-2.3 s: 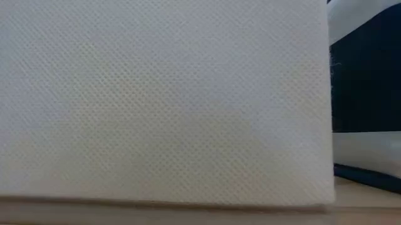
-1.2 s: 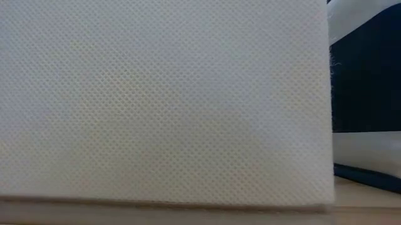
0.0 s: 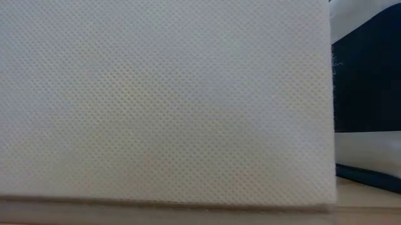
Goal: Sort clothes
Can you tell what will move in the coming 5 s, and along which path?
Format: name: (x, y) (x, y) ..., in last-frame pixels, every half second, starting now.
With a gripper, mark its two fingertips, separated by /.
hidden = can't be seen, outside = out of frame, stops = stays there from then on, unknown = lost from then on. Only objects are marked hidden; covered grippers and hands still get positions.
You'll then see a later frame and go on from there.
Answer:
white fabric storage box: (167, 108) (167, 108) (167, 108) (167, 108) (167, 108) (167, 108) (166, 108) (156, 106) (144, 106) stops

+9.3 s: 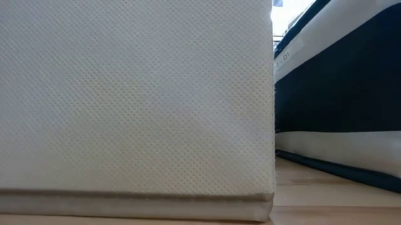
white fabric storage box: (138, 108) (138, 108) (138, 108) (138, 108) (138, 108) (138, 108) (133, 108) (131, 109) (116, 104) (91, 93) (86, 91)

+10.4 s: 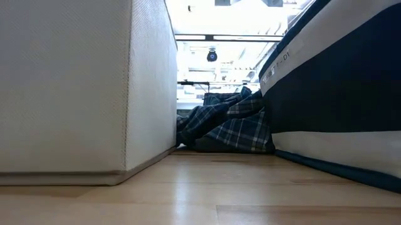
blue plaid shirt: (228, 121) (228, 121) (228, 121) (228, 121) (228, 121) (228, 121) (228, 121) (228, 122) (229, 125) (239, 75) (246, 67)
black robot gripper: outside outside outside outside outside outside (251, 67)/(258, 68) (248, 97)/(258, 98) (231, 121)/(236, 123) outside outside

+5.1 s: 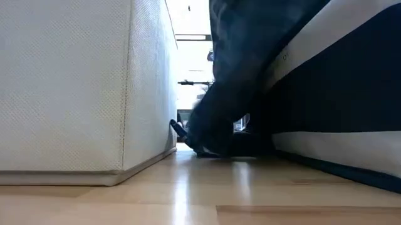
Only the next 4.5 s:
navy and white striped basket: (341, 93) (341, 93) (341, 93) (341, 93) (341, 93) (341, 93) (341, 93) (341, 93) (355, 94) (347, 93)
blue plaid shirt: (247, 67) (254, 76) (254, 76) (254, 76) (256, 73) (266, 56) (276, 39) (283, 41) (316, 43) (291, 47)
black robot gripper: outside outside outside (222, 49)/(232, 61) (210, 114)/(226, 116) outside outside outside outside outside

